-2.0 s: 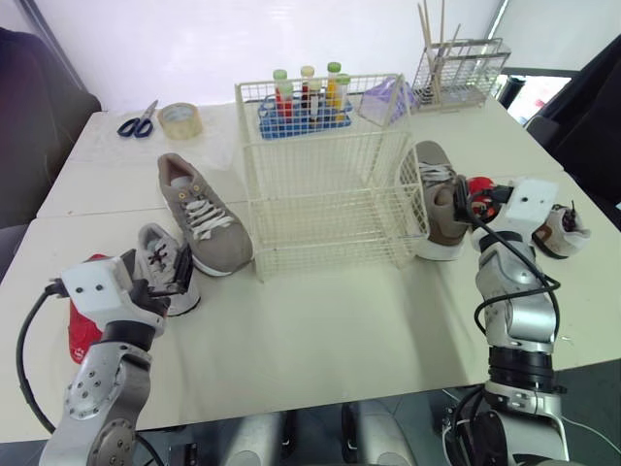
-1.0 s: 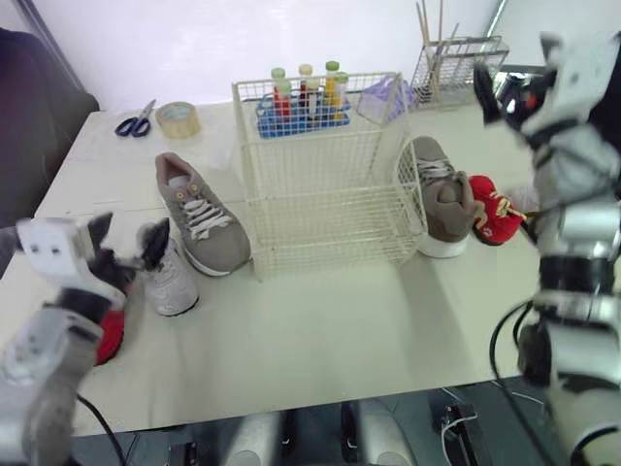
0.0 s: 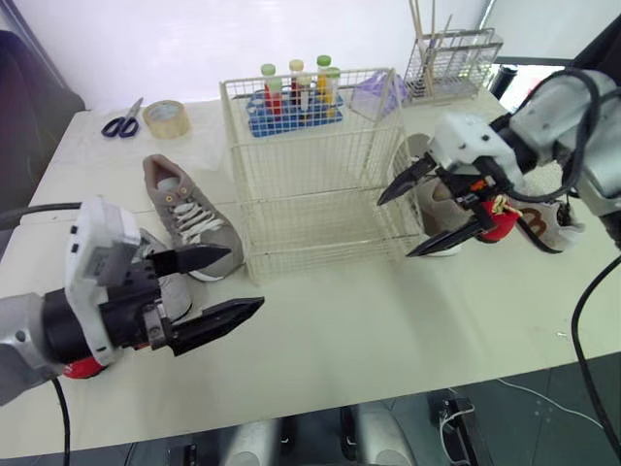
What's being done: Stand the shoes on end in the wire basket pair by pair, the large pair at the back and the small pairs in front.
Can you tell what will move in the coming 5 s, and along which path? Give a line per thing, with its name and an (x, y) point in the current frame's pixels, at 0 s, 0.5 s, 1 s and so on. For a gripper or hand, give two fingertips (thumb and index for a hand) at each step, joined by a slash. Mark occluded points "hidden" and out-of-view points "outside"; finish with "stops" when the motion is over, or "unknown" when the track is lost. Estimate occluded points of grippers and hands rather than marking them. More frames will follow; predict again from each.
large grey sneaker: (435, 197) (435, 197) (432, 197) (431, 197) (430, 197) (431, 198) (433, 199) (435, 200) (435, 197) (432, 190) (426, 184)
left gripper: (232, 250)/(265, 299) (257, 255)/(292, 302) (260, 254)/(296, 298) (260, 250)/(295, 293) (260, 246)/(294, 288) (276, 250)/(312, 286) (295, 257)/(335, 284) (307, 265)/(350, 290) (307, 273)/(350, 301) (306, 277)/(349, 306) (305, 280)/(348, 308)
right gripper: (376, 204)/(406, 255) (372, 234)/(386, 267) (371, 237)/(371, 254) (363, 235)/(363, 257) (352, 233)/(356, 266) (387, 231)/(405, 251) (433, 228)/(469, 231) (446, 224)/(493, 218) (427, 216)/(469, 213) (427, 206)/(463, 203) (426, 199)/(457, 195)

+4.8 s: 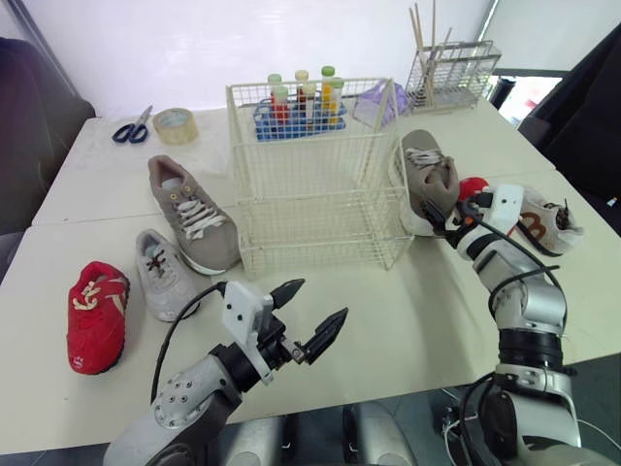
large grey sneaker: (427, 183) (425, 185) (423, 187) (422, 188) (479, 101) hidden hidden hidden (320, 267) (323, 277) (326, 283)
large grey sneaker: (195, 217) (196, 218) (198, 218) (199, 218) (191, 219) (186, 220) (183, 220) stops
small white shoe: (167, 275) (168, 275) (170, 275) (171, 276) (165, 278) (161, 280) (159, 281) stops
small white shoe: (543, 221) (543, 223) (543, 225) (545, 226) (542, 219) (541, 216) (541, 213) (541, 211) (541, 208) stops
white wire basket: (317, 178) (319, 179) (321, 180) (323, 180) (315, 177) (311, 175) (308, 174) (306, 172) stops
left gripper: (306, 280)/(348, 309) (304, 280)/(347, 308) (303, 280)/(345, 307) (298, 279)/(340, 305) (295, 285)/(333, 312) (255, 293)/(291, 314) (244, 284)/(266, 310) (242, 271)/(246, 303) (240, 257)/(227, 297) (272, 259)/(262, 312) (291, 275)/(294, 318)
right gripper: (425, 200)/(460, 197) (427, 198)/(453, 192) (430, 195)/(445, 186) (433, 194)/(441, 183) (487, 136)/(499, 122) outside outside outside (372, 191)/(389, 213) (370, 199)/(387, 219) (368, 199)/(385, 218)

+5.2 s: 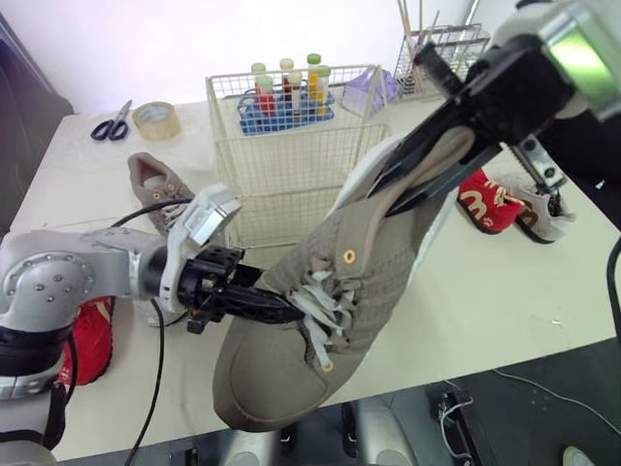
large grey sneaker: (328, 283) (339, 165) (339, 155) (345, 159) (339, 149) (322, 131) (312, 121) (329, 129) (326, 123) (323, 123) (336, 127)
left gripper: (296, 283)/(306, 315) (306, 237)/(330, 247) (306, 225)/(331, 232) (306, 225)/(332, 235) (302, 213)/(327, 226) (292, 198)/(317, 209) (286, 190)/(311, 199) (303, 194)/(327, 205) (301, 189)/(325, 199) (297, 187)/(320, 199) (301, 196)/(320, 219)
right gripper: (368, 196)/(385, 216) (486, 55)/(489, 90) (407, 134)/(419, 148) (400, 142)/(409, 152) (389, 142)/(396, 150) (381, 141)/(391, 150) (387, 138)/(399, 149) (395, 135)/(400, 149) (391, 136)/(388, 147) (372, 150)/(371, 154) (353, 161)/(369, 161)
hand on the right: outside outside outside outside outside outside (584, 139)/(569, 146) (574, 133)/(560, 143) (571, 125)/(557, 138) stops

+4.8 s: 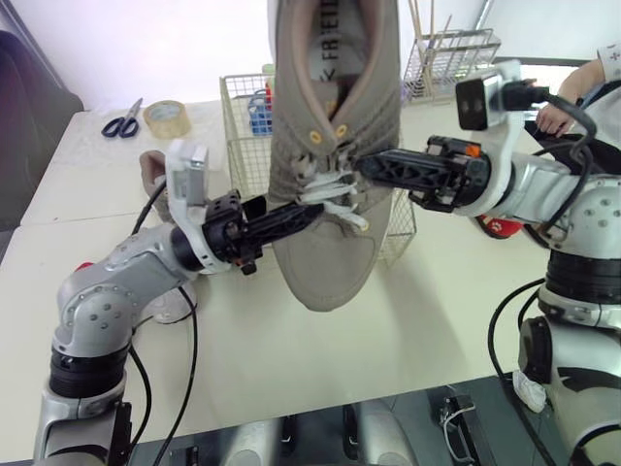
large grey sneaker: (335, 132) (338, 118) (403, 12) (340, 15) (344, 31) (350, 48) (343, 75) (328, 101) (330, 102) (333, 103) (341, 102)
large grey sneaker: (189, 214) (187, 214) (178, 217) (175, 217) (175, 217) (175, 218) (176, 218) (176, 218) (178, 218) (180, 218) (188, 213)
small white shoe: (545, 213) (543, 213) (532, 207) hidden hidden hidden hidden hidden hidden hidden hidden
white wire basket: (315, 171) (313, 171) (304, 172) (301, 172) (300, 172) (300, 173) (300, 174) (299, 175) (301, 175) (302, 175) (310, 173)
left gripper: (303, 192)/(325, 207) (299, 202)/(312, 237) (240, 193)/(258, 241) (235, 208)/(259, 251) (235, 205)/(260, 246) (237, 205)/(263, 242) (243, 204)/(271, 240) (217, 196)/(234, 230) (142, 180)/(132, 213) (66, 165)/(29, 196) (118, 186)/(101, 201)
right gripper: (354, 164)/(367, 167) (351, 156)/(374, 152) (432, 0)/(446, 0) (351, 0)/(367, 0) (356, 29)/(369, 24) (353, 67)/(370, 53) (351, 87)/(375, 63) (353, 90)/(373, 79) (329, 135)/(346, 162) (306, 181)/(319, 244) (316, 183)/(326, 247)
hand on the right: (569, 124)/(556, 136) (568, 120)/(555, 132) (560, 114)/(546, 124) (567, 97)/(556, 109) (562, 103)/(551, 116) (558, 110)/(546, 122) (560, 108)/(547, 120) (565, 101)/(551, 114) (562, 108)/(546, 119) (559, 114)/(542, 124) (560, 120)/(542, 129)

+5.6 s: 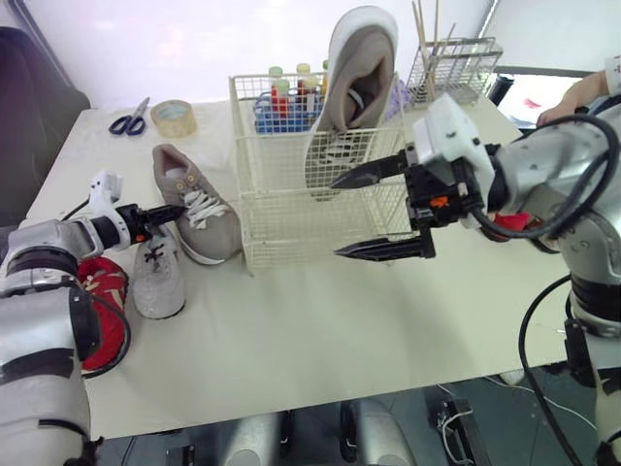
large grey sneaker: (198, 207) (188, 200) (116, 120) (142, 149) (167, 177) (192, 205) (201, 199) (179, 177) (157, 132) (180, 89) (224, 53)
small white shoe: (158, 272) (165, 262) (112, 210) (128, 229) (145, 249) (162, 268) (159, 262) (143, 247) (140, 239) stops
small white shoe: (549, 217) (547, 217) (539, 214) stops
left gripper: (180, 211)/(187, 208) (163, 213)/(170, 206) (92, 145)/(99, 134) (117, 166)/(124, 157) (141, 187)/(149, 180) (166, 209)/(174, 203) (176, 204)/(184, 199) (153, 184)/(160, 178) (129, 143)/(135, 136) (148, 94)/(155, 87) (187, 43)/(195, 39)
right gripper: (329, 186)/(334, 251) (334, 172)/(332, 237) (341, 154)/(335, 216) (341, 151)/(334, 212) (341, 147)/(333, 209) (341, 144)/(332, 206) (345, 140)/(333, 202) (343, 135)/(330, 197) (344, 132)/(330, 194) (367, 128)/(352, 187) (403, 120)/(387, 178)
hand on the right: (561, 127)/(541, 134) (558, 126)/(538, 133) (554, 122)/(534, 127) (548, 126)/(528, 129) (542, 129)/(521, 131) (537, 132)/(515, 133) (545, 136)/(523, 138) (539, 135)/(518, 137) (537, 133)/(516, 135) (541, 133)/(521, 135) (545, 133)/(525, 136)

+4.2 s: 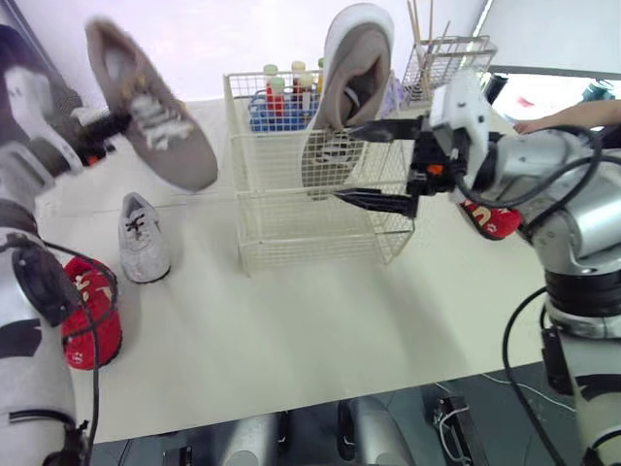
large grey sneaker: (347, 101) (347, 101) (347, 101) (346, 101) (347, 102) (350, 103) (353, 104) (367, 109) (364, 116) (364, 116) (358, 115)
large grey sneaker: (153, 111) (198, 75) (242, 39) (268, 65) (262, 82) (256, 91) (255, 99) (269, 105) (269, 115) (268, 115) (263, 115)
small white shoe: (144, 239) (144, 239) (144, 239) (144, 239) (145, 241) (143, 242) (141, 243) (153, 238) (159, 244) (158, 246) (154, 248)
left gripper: (125, 124)/(132, 116) (164, 73)/(171, 67) (202, 22)/(210, 19) (234, 54)/(247, 59) (224, 80)/(249, 106) (207, 72)/(242, 107) (197, 56)/(234, 89) (233, 209)/(260, 242) (333, 275)/(377, 314) (355, 290)/(401, 338) (347, 292)/(393, 337)
right gripper: (346, 132)/(332, 193) (382, 125)/(366, 183) (417, 117)/(401, 174) (424, 119)/(408, 173) (417, 123)/(401, 177) (411, 130)/(395, 180) (403, 139)/(388, 185) (482, 142)/(446, 166) (562, 221)/(510, 227) (588, 245)/(541, 242) (561, 213)/(523, 229)
hand on the right: (539, 133)/(518, 135) (543, 133)/(523, 136) (547, 133)/(527, 137) (546, 133)/(527, 137) (545, 134)/(526, 138) (541, 135)/(523, 139) (537, 136)/(520, 139) (548, 145)/(533, 149) (549, 148)/(535, 155) (549, 148)/(535, 155) (544, 144)/(530, 152)

